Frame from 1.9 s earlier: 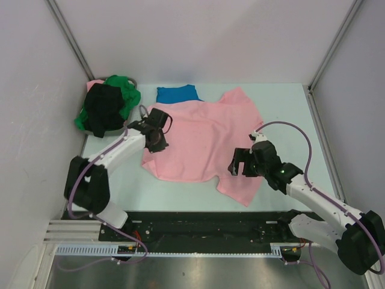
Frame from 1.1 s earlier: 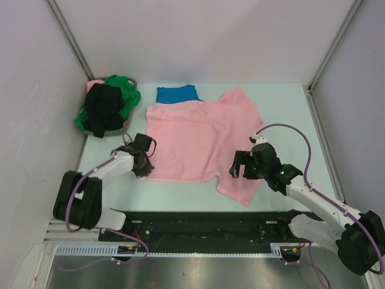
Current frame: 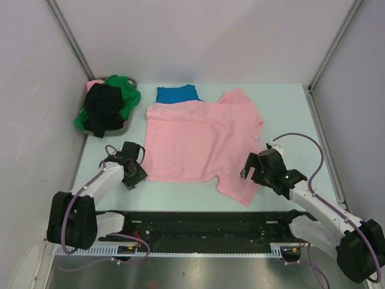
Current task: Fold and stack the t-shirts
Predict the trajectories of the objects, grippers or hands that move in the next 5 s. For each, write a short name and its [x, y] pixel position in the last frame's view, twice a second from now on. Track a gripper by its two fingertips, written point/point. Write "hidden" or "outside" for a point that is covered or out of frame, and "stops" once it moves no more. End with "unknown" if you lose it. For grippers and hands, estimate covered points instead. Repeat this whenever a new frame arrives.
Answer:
robot's left gripper: [135, 186]/[143, 179] [137, 181]/[145, 175] [138, 179]/[146, 172] [137, 178]/[145, 172] [143, 172]/[143, 172] [144, 171]/[144, 171] [145, 170]/[145, 170] [146, 171]/[146, 171] [146, 164]/[146, 164] [142, 158]/[142, 158] [141, 166]/[141, 166]
robot's right gripper: [242, 173]/[260, 179] [243, 173]/[262, 180] [243, 174]/[261, 181] [242, 175]/[261, 181] [241, 181]/[259, 187] [244, 197]/[259, 204] [240, 196]/[249, 201] [242, 200]/[242, 200] [249, 187]/[249, 187] [258, 173]/[258, 173] [263, 178]/[263, 178]

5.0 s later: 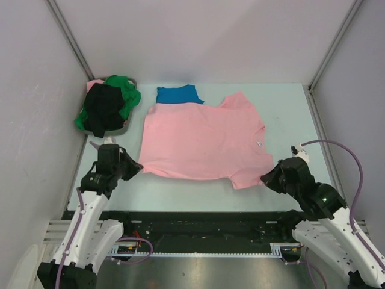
pink t-shirt: [206, 141] [205, 140] [205, 136] [205, 135] stops
robot's left gripper: [141, 167]/[141, 167] [145, 160]/[145, 160] [144, 156]/[144, 156] [144, 153]/[144, 153] [141, 154]/[141, 154] [140, 148]/[142, 146] [132, 156]/[145, 141] [140, 178]/[150, 165] [141, 167]/[148, 154] [145, 159]/[145, 159] [144, 161]/[144, 161]
robot's right gripper: [262, 178]/[262, 178] [250, 160]/[250, 160] [242, 137]/[242, 137] [240, 130]/[240, 130] [237, 127]/[237, 127] [236, 123]/[240, 126] [239, 109]/[257, 118] [249, 145]/[266, 154] [249, 150]/[266, 160] [249, 151]/[266, 160] [257, 161]/[269, 172]

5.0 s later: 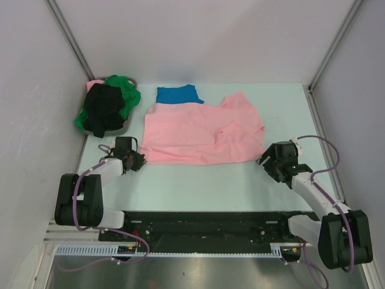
pink t-shirt: [205, 132] [204, 133] [204, 133] [205, 135] [207, 144] [210, 154] [211, 157] stops
robot's left gripper: [144, 161]/[144, 161] [143, 163]/[143, 163] [143, 164]/[143, 164] [143, 164]/[143, 164] [143, 175]/[143, 175] [145, 184]/[145, 184] [138, 173]/[144, 162] [137, 136]/[151, 122] [141, 123]/[152, 115] [140, 124]/[152, 115] [138, 127]/[150, 118]
robot's right gripper: [257, 161]/[269, 172] [260, 154]/[270, 166] [261, 147]/[268, 158] [263, 156]/[263, 156] [276, 167]/[276, 167] [278, 176]/[282, 181] [270, 148]/[286, 163] [254, 118]/[269, 129] [236, 112]/[249, 121] [217, 112]/[229, 121] [208, 104]/[219, 112]

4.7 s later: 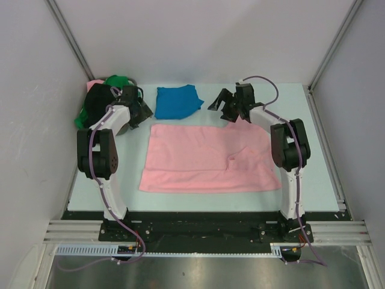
robot's left gripper: [138, 126]/[150, 117] [138, 129]/[150, 120] [138, 129]/[150, 120] [138, 128]/[149, 120] [140, 124]/[148, 119] [151, 126]/[161, 123] [149, 127]/[159, 124] [151, 127]/[153, 127] stops
robot's right gripper: [209, 108]/[221, 117] [218, 97]/[230, 106] [221, 111]/[233, 121] [218, 112]/[229, 122] [221, 103]/[234, 112] [235, 94]/[249, 103] [235, 97]/[249, 105] [235, 98]/[249, 106] [242, 106]/[257, 112] [245, 110]/[259, 114] [246, 111]/[253, 113]

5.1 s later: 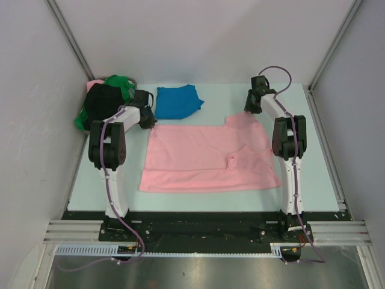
pink t-shirt: [211, 157] [211, 157] [211, 157] [210, 161] [209, 167] stops
robot's left gripper: [152, 127]/[152, 127] [151, 127]/[151, 127] [148, 121]/[148, 121] [146, 145]/[146, 145] [142, 149]/[142, 149] [137, 168]/[149, 158] [144, 142]/[156, 133] [154, 144]/[166, 136] [155, 155]/[166, 147] stops
robot's right gripper: [247, 112]/[251, 113] [249, 112]/[249, 112] [255, 107]/[255, 107] [262, 126]/[262, 126] [263, 156]/[263, 156] [256, 159]/[278, 166] [257, 145]/[274, 155] [260, 146]/[276, 157] [260, 147]/[275, 159] [263, 143]/[274, 156] [263, 142]/[274, 156]

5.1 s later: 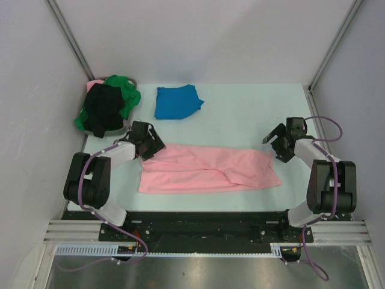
pink t-shirt: [208, 169] [208, 169] [208, 169] [208, 167] [208, 166] [208, 166] [208, 166] [208, 166] [208, 165] [208, 161] [208, 158]
robot's left gripper: [153, 155]/[164, 147] [153, 155]/[164, 147] [153, 155]/[164, 147] [153, 155]/[164, 147] [149, 155]/[159, 146] [145, 150]/[156, 140] [145, 160]/[157, 151] [145, 165]/[156, 155] [145, 164]/[157, 155] [145, 161]/[156, 151] [145, 158]/[157, 149]
robot's right gripper: [264, 142]/[277, 156] [263, 143]/[276, 157] [260, 143]/[271, 157] [262, 134]/[271, 149] [271, 122]/[279, 137] [261, 112]/[274, 124] [229, 135]/[245, 142] [239, 139]/[253, 148] [237, 136]/[251, 146] [231, 120]/[244, 131] [221, 100]/[234, 110]

